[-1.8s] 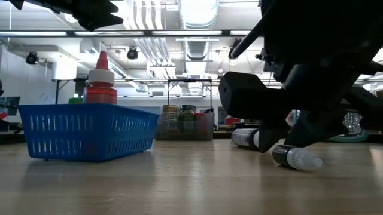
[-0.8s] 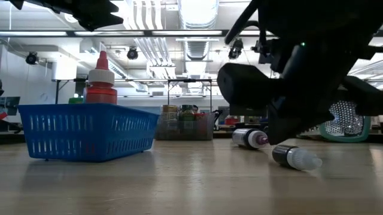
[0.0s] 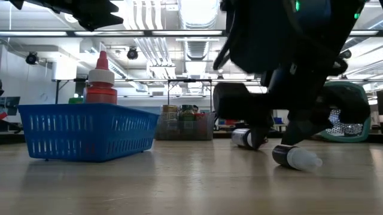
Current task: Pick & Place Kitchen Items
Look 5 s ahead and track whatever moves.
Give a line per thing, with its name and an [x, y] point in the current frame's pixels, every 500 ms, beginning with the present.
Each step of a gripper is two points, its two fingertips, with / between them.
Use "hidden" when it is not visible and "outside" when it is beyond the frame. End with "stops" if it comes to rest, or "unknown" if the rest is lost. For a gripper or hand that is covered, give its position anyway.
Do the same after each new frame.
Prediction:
purple-tipped squeeze bottle: [249, 138] [249, 138] [250, 138] [250, 138] [250, 138] [250, 138] [250, 138] [250, 138] [248, 138] [238, 110] [226, 72]
robot's right gripper: [256, 147]/[281, 147] [258, 146]/[270, 146] [264, 147]/[266, 147] [260, 146]/[278, 146] [248, 141]/[278, 141] [246, 142]/[273, 139] [249, 147]/[272, 143] [251, 146]/[266, 144] [252, 146]/[264, 143] [244, 136]/[255, 133] [232, 69]/[240, 69]

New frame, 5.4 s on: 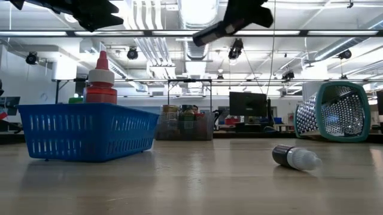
purple-tipped squeeze bottle: [216, 32] [204, 32] [199, 62] [195, 59] [180, 53] [177, 66] [178, 85] [178, 104] [176, 118] [173, 120] [171, 121]
robot's right gripper: [224, 29]/[228, 35] [215, 28]/[218, 33] [213, 53]/[214, 57] [210, 56]/[208, 55] [192, 44]/[188, 39] [186, 63]/[179, 59] [188, 70]/[180, 66] [190, 93]/[182, 90] [185, 106]/[176, 103] [186, 107]/[173, 102] [183, 107]/[171, 102]

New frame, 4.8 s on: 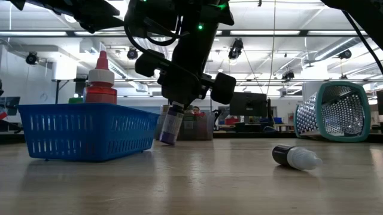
purple-tipped squeeze bottle: [172, 121] [168, 121] [166, 121] [161, 120] [160, 120] stops
robot's right gripper: [184, 107]/[175, 103] [182, 107]/[167, 101] [174, 104]/[163, 98] [173, 99]/[164, 94] [172, 99]/[161, 92] [175, 101]/[156, 89] [180, 79]/[166, 61] [209, 32]/[208, 22] outside [267, 8]/[268, 9] [275, 34]/[275, 34]

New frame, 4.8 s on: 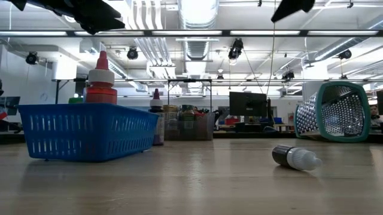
robot's left gripper: [125, 26]/[121, 16] [125, 26]/[121, 17] [125, 28]/[122, 18] [128, 35]/[124, 25] [128, 36]/[125, 25] [128, 36]/[125, 25] [128, 35]/[124, 24] [131, 29]/[126, 18] [132, 35]/[126, 26] [137, 50]/[129, 42] [145, 74]/[138, 69]
robot's right gripper: [271, 22]/[271, 22] [277, 46]/[277, 46] [287, 54]/[287, 54] [287, 65]/[287, 65] [292, 85]/[292, 85] [294, 91]/[294, 91] stops

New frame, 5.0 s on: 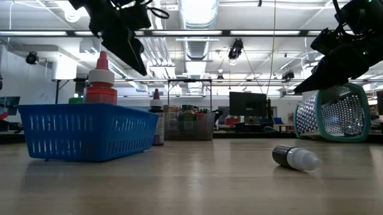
robot's left gripper: [145, 74]/[138, 69] [152, 88]/[145, 84] [156, 96]/[149, 92] [160, 101]/[155, 98] [161, 103]/[157, 101] [160, 103]/[157, 102] stops

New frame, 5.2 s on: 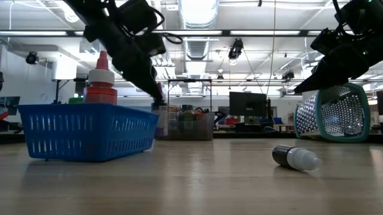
purple-tipped squeeze bottle: [159, 112] [157, 87] [139, 58] [117, 34] [95, 33] [85, 46] [76, 68] [73, 91] [72, 99] [71, 104] [72, 105]
robot's left gripper: [162, 99]/[160, 98] [159, 74]/[157, 72] [141, 47]/[137, 42] [123, 24]/[113, 15] [104, 21]/[89, 11] [97, 29]/[82, 18] [93, 49]/[75, 41] [90, 75]/[70, 69] [92, 78]/[72, 72] [88, 88]/[68, 82] [87, 88]/[67, 82]

